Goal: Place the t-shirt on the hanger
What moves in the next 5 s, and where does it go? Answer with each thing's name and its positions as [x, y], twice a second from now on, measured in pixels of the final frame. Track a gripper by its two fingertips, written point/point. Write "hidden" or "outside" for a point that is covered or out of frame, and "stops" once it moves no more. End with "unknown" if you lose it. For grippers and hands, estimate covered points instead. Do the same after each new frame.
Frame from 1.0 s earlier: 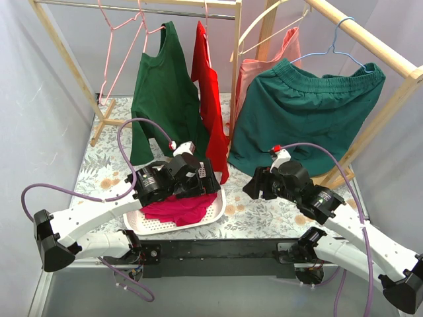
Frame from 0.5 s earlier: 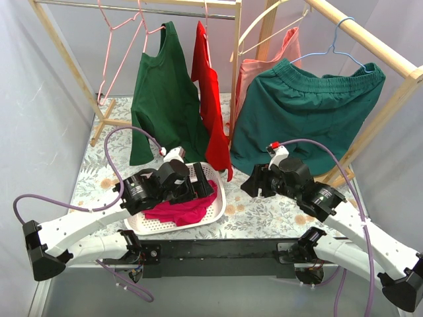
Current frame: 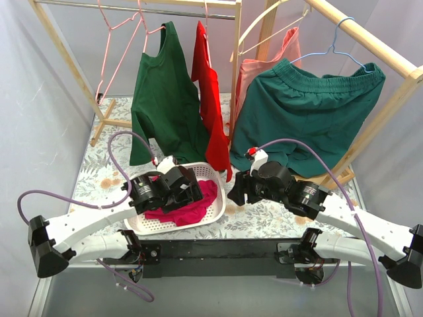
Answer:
magenta t-shirt: [180, 203] [180, 203] [180, 203] [181, 203] [181, 203] [185, 200] [189, 199] [190, 199] [191, 197] [196, 173] [211, 136]
robot's left gripper: [178, 205]/[202, 195] [182, 199]/[196, 194] [188, 200]/[190, 200] [191, 192]/[192, 192] [190, 192]/[192, 192] [190, 191]/[192, 191] [175, 192]/[186, 187] [180, 186]/[190, 183] [180, 182]/[190, 179] [185, 162]/[187, 162] [167, 127]/[169, 128]
robot's right gripper: [228, 195]/[241, 189] [229, 193]/[241, 188] [219, 195]/[231, 189] [204, 193]/[215, 187] [196, 192]/[206, 187] [202, 190]/[202, 190] [220, 179]/[220, 179] [223, 181]/[223, 181] [223, 181]/[223, 181] [228, 178]/[228, 178] [234, 117]/[234, 117]

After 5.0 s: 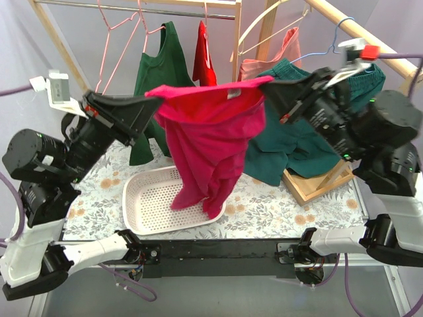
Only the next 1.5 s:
magenta t-shirt: [210, 137] [254, 113] [248, 138] [241, 183]
robot's left gripper: [163, 95]/[164, 95] [202, 53]/[203, 54] [206, 97]/[207, 98] [221, 184]/[223, 184]
robot's right gripper: [262, 81]/[262, 81] [331, 43]/[331, 43] [294, 86]/[294, 86] [267, 168]/[267, 168]

